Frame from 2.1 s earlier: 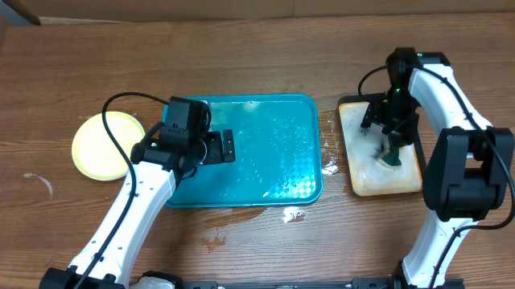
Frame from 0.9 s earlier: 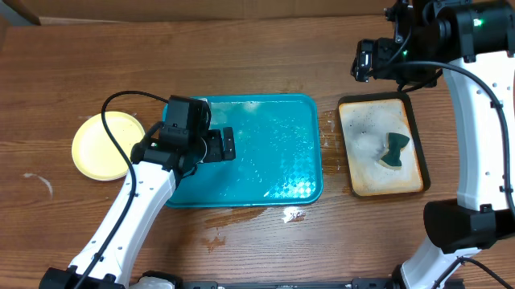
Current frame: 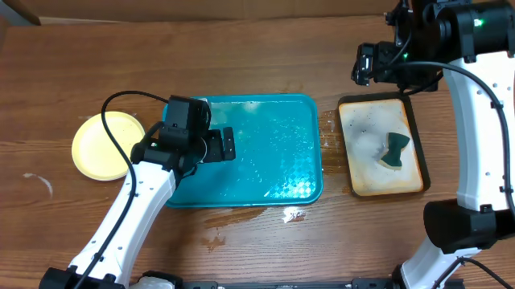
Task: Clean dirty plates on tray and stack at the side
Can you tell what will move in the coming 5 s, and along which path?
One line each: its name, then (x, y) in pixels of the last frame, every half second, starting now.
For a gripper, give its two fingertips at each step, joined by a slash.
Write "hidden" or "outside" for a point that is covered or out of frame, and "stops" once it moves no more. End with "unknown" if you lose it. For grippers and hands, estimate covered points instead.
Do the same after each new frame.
robot's right gripper: (354, 78)/(398, 82) (348, 77)/(391, 85) (344, 69)/(386, 77) (349, 48)/(393, 50) (416, 52)/(482, 48) (464, 124)/outside (399, 164)/(458, 149) (366, 170)/(414, 151) (361, 168)/(406, 152) (373, 163)/(417, 159) (373, 164)/(418, 159)

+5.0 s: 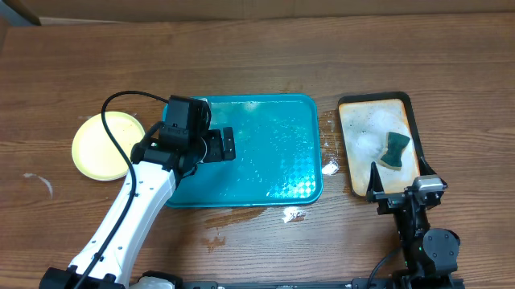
robot's left gripper: (192, 145)/(230, 141) (192, 145)/(230, 141) (192, 145)/(230, 141) (192, 145)/(230, 141) (172, 105)/(215, 99) (117, 83)/(178, 84) (123, 139)/(179, 143) (140, 155)/(190, 160) (149, 162)/(194, 166) (157, 169)/(199, 172) (157, 169)/(199, 171)

